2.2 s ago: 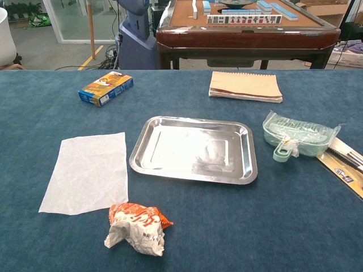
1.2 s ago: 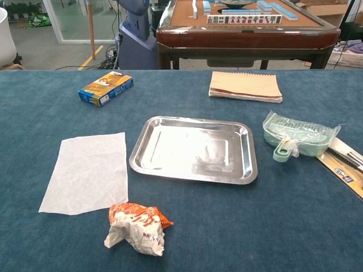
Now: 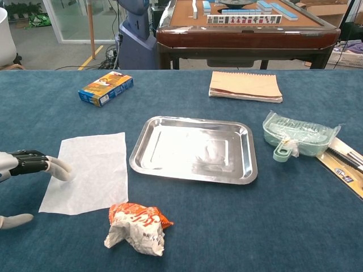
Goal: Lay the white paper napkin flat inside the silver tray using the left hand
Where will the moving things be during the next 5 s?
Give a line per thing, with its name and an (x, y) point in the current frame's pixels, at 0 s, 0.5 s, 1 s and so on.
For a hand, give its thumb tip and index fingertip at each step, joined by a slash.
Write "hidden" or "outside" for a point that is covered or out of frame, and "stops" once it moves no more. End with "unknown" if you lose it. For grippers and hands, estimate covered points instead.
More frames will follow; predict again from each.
white paper napkin: (89, 174) (90, 173) (92, 172) (92, 171) (93, 163) (100, 133) (121, 101) (165, 95) (207, 102) (212, 131) (194, 143)
five-fingered robot hand: (32, 216)/(69, 178) (50, 207)/(70, 181) (61, 198)/(69, 183) (57, 190)/(62, 189) (59, 167)/(64, 167) (79, 106)/(85, 109) (115, 62)/(122, 64) (160, 44)/(166, 45) (201, 49)/(206, 49) (200, 94)/(205, 95) (170, 121)/(175, 124)

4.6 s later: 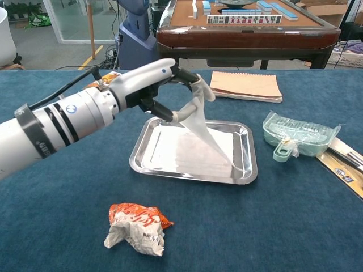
white paper napkin: (209, 139) (190, 144) (179, 149) (177, 151) (177, 151) (177, 151) (177, 151) (177, 151) (177, 151) (176, 145) (173, 138)
five-fingered robot hand: (195, 107)/(200, 108) (164, 124)/(168, 127) (144, 131)/(151, 135) (143, 132)/(158, 129) (158, 141)/(176, 134) (160, 164)/(186, 157) (164, 184)/(191, 176) (173, 192)/(197, 184) (181, 197)/(202, 189) (167, 193)/(187, 186) (142, 182)/(161, 175)

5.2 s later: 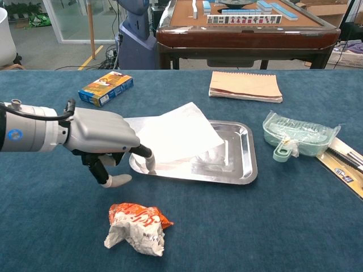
white paper napkin: (171, 135) (168, 133) (168, 132) (168, 132) (168, 132) (168, 133) (169, 136) (172, 144) (178, 150) stops
five-fingered robot hand: (132, 177)/(151, 170) (110, 150)/(129, 145) (123, 114)/(137, 108) (140, 102)/(146, 98) (151, 104)/(153, 101) (161, 114)/(162, 110) (169, 116)/(170, 114) (173, 122)/(174, 119) (177, 128)/(178, 124) (170, 129)/(173, 124) (147, 137)/(152, 131)

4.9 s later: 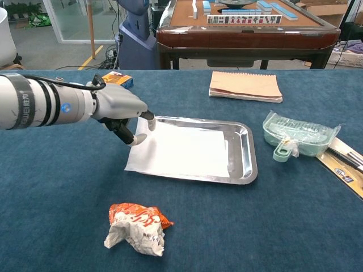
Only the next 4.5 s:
white paper napkin: (179, 150) (182, 151) (186, 151) (191, 150) stops
five-fingered robot hand: (146, 135)/(152, 130) (148, 142)/(154, 136) (153, 144)/(158, 138) (159, 144)/(163, 138) (162, 143)/(166, 137) (163, 137)/(167, 131) (134, 105)/(143, 97) (71, 84)/(82, 76) outside outside

